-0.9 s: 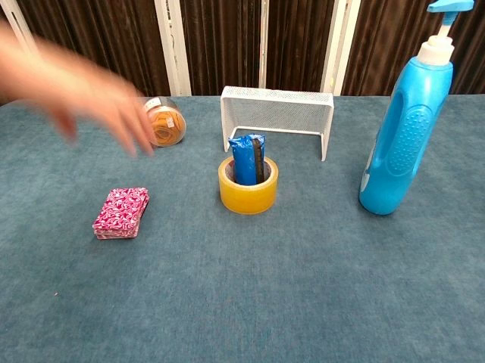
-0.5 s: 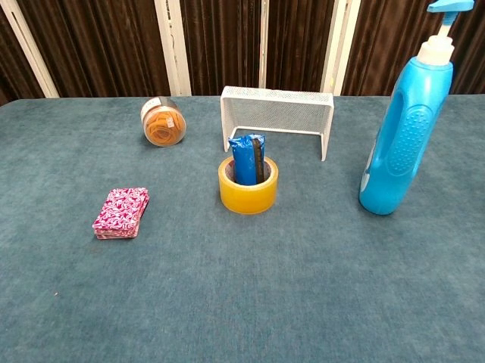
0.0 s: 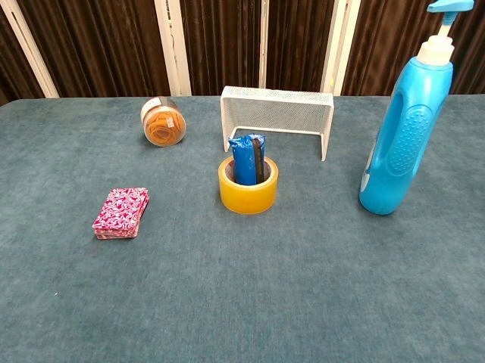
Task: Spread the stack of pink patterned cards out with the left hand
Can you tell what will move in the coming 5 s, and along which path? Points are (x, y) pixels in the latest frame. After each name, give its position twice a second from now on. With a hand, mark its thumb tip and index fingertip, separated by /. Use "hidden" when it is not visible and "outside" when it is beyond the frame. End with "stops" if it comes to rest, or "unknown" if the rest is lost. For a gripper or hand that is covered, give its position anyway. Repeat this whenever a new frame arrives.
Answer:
pink patterned cards: (121, 209) (121, 209) (121, 212) (126, 204) (80, 185) (46, 209) (48, 223) stops
pink patterned cards: (121, 213) (121, 213) (121, 214) (126, 209) (129, 208) (130, 208) (130, 208) (130, 208) (130, 207) (133, 209) (130, 192)
five-fingered robot hand: outside (52, 235)/(101, 163) (89, 239)/(125, 184) (112, 229)/(141, 182) (67, 209)/(98, 164) (27, 235)/(64, 186) (21, 237)/(66, 174) (72, 231)/(111, 168) (109, 237)/(144, 175) (126, 237)/(154, 187) (120, 220)/(151, 169)

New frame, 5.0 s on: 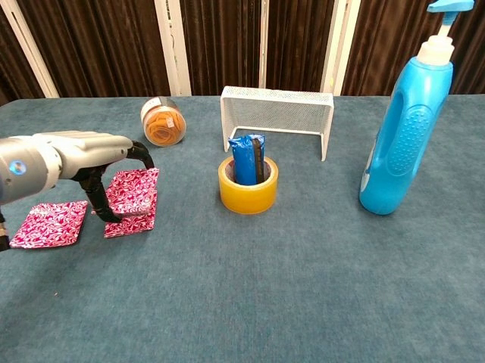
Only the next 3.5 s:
pink patterned cards: (131, 213) (132, 217) (134, 225) (134, 225) (134, 225) (134, 225) (131, 223) (128, 222)
pink patterned cards: (130, 192) (155, 229) (186, 239) stops
five-fingered robot hand: (120, 220)/(151, 169) (140, 258)/(184, 204) (168, 267)/(216, 215) (180, 274)/(234, 206) (129, 237)/(180, 192) (85, 261)/(150, 222) (66, 267)/(131, 232) (52, 254)/(113, 219)

